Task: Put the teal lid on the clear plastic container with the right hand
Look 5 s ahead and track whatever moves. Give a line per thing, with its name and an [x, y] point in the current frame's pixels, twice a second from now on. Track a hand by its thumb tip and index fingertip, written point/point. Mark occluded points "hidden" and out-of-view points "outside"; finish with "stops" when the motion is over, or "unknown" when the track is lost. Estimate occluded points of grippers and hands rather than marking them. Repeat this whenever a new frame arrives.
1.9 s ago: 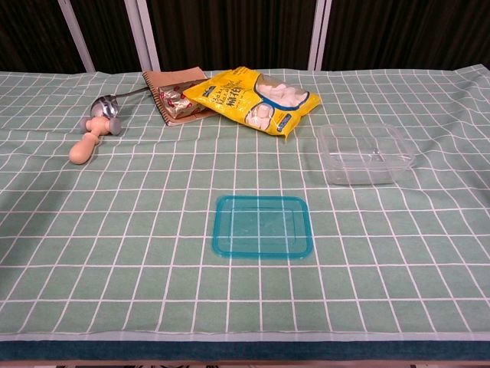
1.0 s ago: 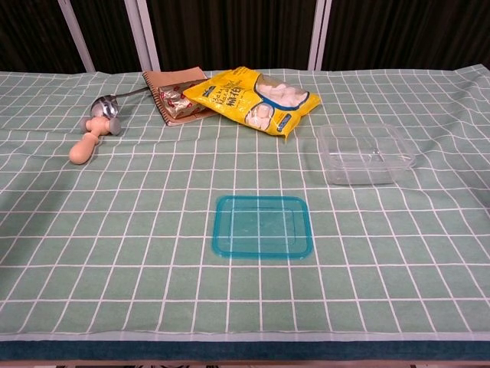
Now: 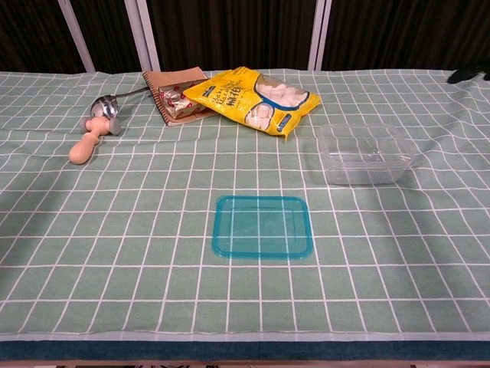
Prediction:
right robot hand: [488, 163]/[449, 81] [397, 175]/[355, 94] [350, 194]/[312, 116] [328, 222]/[295, 144] [305, 234]/[279, 159] [288, 243]/[267, 168] [278, 254]/[259, 179] [270, 263]/[252, 187] [261, 260]/[247, 184] stops

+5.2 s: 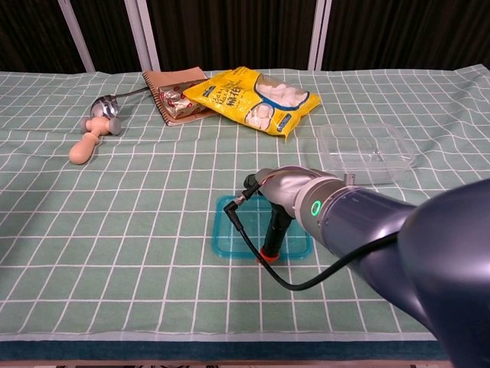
teal plastic lid: [262, 227] [262, 227] [262, 227] [262, 226] [262, 226] [262, 226] [263, 227] [264, 226] [269, 222] [266, 212] [261, 199]
right robot hand: [258, 260]/[247, 186] [256, 260]/[245, 185] [255, 261]/[244, 187] [254, 261]/[245, 187] [254, 261]/[245, 186] [254, 262]/[245, 187] [256, 262]/[245, 189] [257, 261]/[246, 187] [262, 256]/[250, 182] [259, 247]/[248, 172] [254, 233]/[245, 157]

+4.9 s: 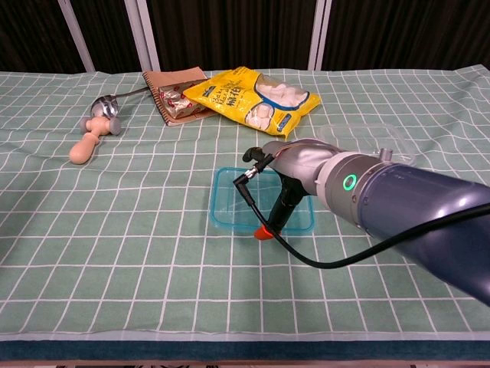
teal plastic lid: [262, 201] [260, 187] [266, 158] [286, 127] [326, 105] [361, 90] [378, 94] [387, 120] [386, 127] [378, 135] [369, 139]
right robot hand: [255, 235]/[245, 159] [252, 221]/[245, 145] [256, 189]/[253, 116] [275, 156]/[276, 86] [319, 134]/[311, 68] [362, 118]/[333, 59] [384, 120]/[348, 64] [394, 146]/[355, 91] [390, 153]/[357, 98] [381, 161]/[350, 105] [371, 164]/[341, 109]

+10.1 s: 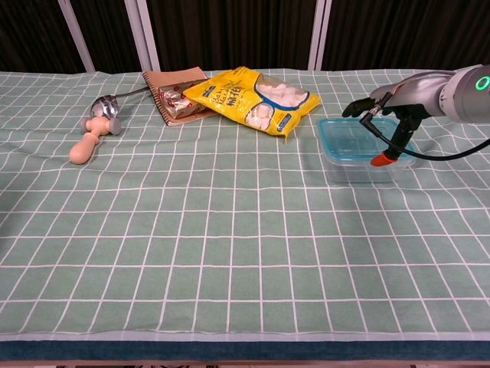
right robot hand: [371, 163]/[343, 116] [373, 163]/[345, 114] [377, 155]/[349, 108] [378, 129]/[356, 92] [360, 104]/[356, 95] [355, 103]/[353, 106] [361, 114]/[360, 118] [364, 123]/[364, 127] [362, 133]/[362, 136] [358, 143]/[357, 146] [355, 127]/[354, 131]

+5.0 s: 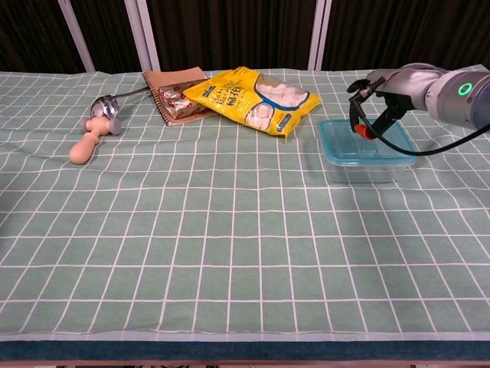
right robot hand: [355, 127]/[354, 131] [369, 106]/[367, 110] [375, 115]/[375, 119] [382, 119]/[381, 123] [382, 127]/[381, 130] [380, 125]/[379, 128] [381, 123]/[379, 127] [385, 144]/[384, 147] [390, 144]/[389, 148] [394, 154]/[392, 157] [395, 163]/[394, 166]

